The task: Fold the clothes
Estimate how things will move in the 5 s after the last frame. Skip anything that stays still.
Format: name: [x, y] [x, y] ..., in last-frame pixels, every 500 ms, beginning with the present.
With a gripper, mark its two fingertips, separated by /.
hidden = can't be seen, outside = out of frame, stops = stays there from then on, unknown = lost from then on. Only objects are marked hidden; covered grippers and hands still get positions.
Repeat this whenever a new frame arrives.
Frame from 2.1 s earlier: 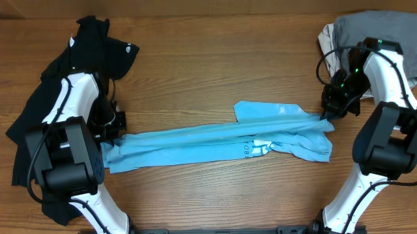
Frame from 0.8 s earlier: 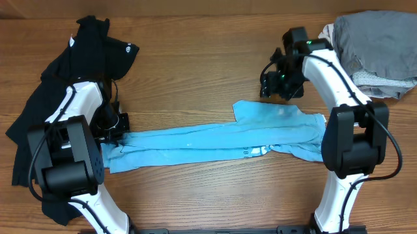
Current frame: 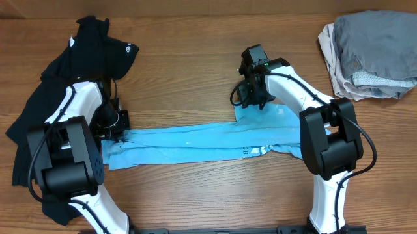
light blue t-shirt: [232, 138] [225, 129] [216, 117] [211, 107] [214, 104] [217, 109] [218, 113] stops
robot's left gripper: [121, 140]/[122, 140] [120, 127]/[120, 127] [112, 101]/[112, 101] [104, 65]/[104, 65] [107, 78]/[107, 78] [102, 88]/[102, 88] [105, 97]/[106, 97] [91, 104]/[110, 100] [105, 110]/[123, 105] [112, 123]/[129, 118] [107, 121]/[123, 117]
robot's right gripper: [244, 102]/[259, 98] [253, 95]/[253, 95] [262, 68]/[262, 68] [272, 23]/[272, 23] [279, 57]/[279, 57] [283, 92]/[283, 92] [276, 118]/[276, 118] [282, 98]/[292, 100] [274, 85]/[299, 88] stops

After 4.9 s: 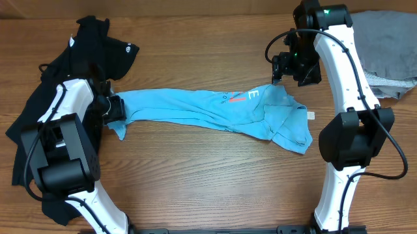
light blue t-shirt: [220, 114] [220, 114] [220, 114] [220, 114] [220, 114] [220, 114] [220, 114] [220, 114] [218, 114] [213, 113] [204, 113]
robot's left gripper: [107, 123]/[125, 118] [115, 113]/[116, 113] [107, 118]/[123, 114] [100, 117]/[118, 113] [102, 119]/[120, 115] [100, 111]/[117, 107] [105, 111]/[122, 108] [107, 114]/[124, 111] [115, 112]/[115, 112] [113, 114]/[114, 114] [99, 98]/[100, 98]
robot's right gripper: [274, 83]/[298, 85] [274, 85]/[299, 87] [274, 85]/[299, 87] [273, 85]/[298, 87] [273, 84]/[297, 86] [273, 84]/[298, 86] [273, 85]/[298, 87] [273, 86]/[298, 88] [273, 86]/[298, 88] [272, 87]/[294, 90] [267, 109]/[267, 109]

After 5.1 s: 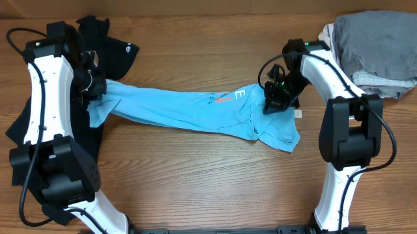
light blue t-shirt: [202, 112] [216, 114] [229, 115] [231, 116] stops
robot's left gripper: [99, 98]/[100, 98] [136, 86]/[137, 86] [187, 92]/[187, 92] [199, 104]/[200, 104] [189, 101]/[210, 109] [173, 101]/[192, 107] [156, 105]/[177, 108] [156, 110]/[178, 113] stops
robot's right gripper: [265, 113]/[265, 113] [262, 121]/[262, 121] [262, 121]/[262, 121] [261, 121]/[262, 121] [259, 120]/[263, 121] [258, 119]/[263, 121] [256, 116]/[266, 119] [269, 101]/[281, 105] [286, 100]/[301, 106] [279, 101]/[297, 109] [270, 104]/[287, 111]

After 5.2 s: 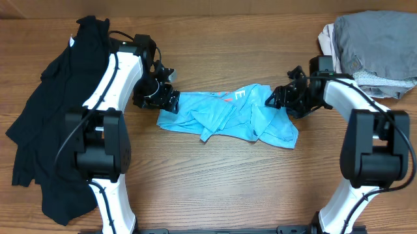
light blue t-shirt: [233, 115] [251, 117] [256, 116] [238, 115] [221, 115] stops
robot's left gripper: [155, 108]/[177, 111] [155, 108]/[177, 111] [146, 106]/[168, 111] [122, 97]/[148, 98] [124, 94]/[150, 96] stops
robot's right gripper: [266, 104]/[280, 110] [284, 115]/[285, 115] [292, 105]/[293, 106] [243, 103]/[244, 103] [191, 106]/[211, 105] [228, 120]/[247, 119] [198, 133]/[199, 133] [222, 118]/[235, 118] [233, 117]/[246, 118] [228, 122]/[234, 122] [229, 120]/[229, 120]

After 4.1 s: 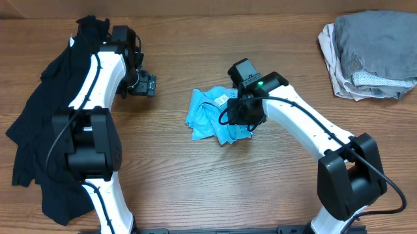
light blue t-shirt: [220, 115] [220, 115] [220, 116] [220, 117] [220, 117] [220, 117] [234, 110] [265, 97] [278, 97] stops
robot's right gripper: [230, 120]/[243, 120] [229, 122]/[233, 122] [223, 120]/[223, 120] [168, 150]/[184, 143] [213, 107]/[233, 107] [232, 112]/[251, 114] [240, 121]/[258, 121] [291, 100]/[312, 106] [261, 72]/[283, 78] [251, 77]/[272, 84] [247, 80]/[266, 88]

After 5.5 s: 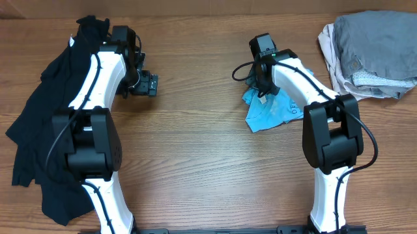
light blue t-shirt: [278, 98] [288, 78] [324, 61] [377, 56] [396, 55] [403, 54] [409, 53] [405, 53] [400, 53] [384, 49] [380, 43]
robot's left gripper: [125, 92]/[153, 93] [127, 92]/[155, 93] [127, 93]/[155, 93] [127, 92]/[155, 93] [127, 92]/[155, 93] [128, 90]/[156, 91] [129, 89]/[156, 90] [129, 86]/[156, 86] [130, 83]/[157, 84] stops
robot's right gripper: [258, 86]/[263, 88] [280, 82]/[282, 82] [336, 39]/[338, 40] [406, 30]/[408, 32] outside outside outside outside [414, 21]/[416, 21] [360, 18]/[396, 17] [371, 1]/[411, 9]

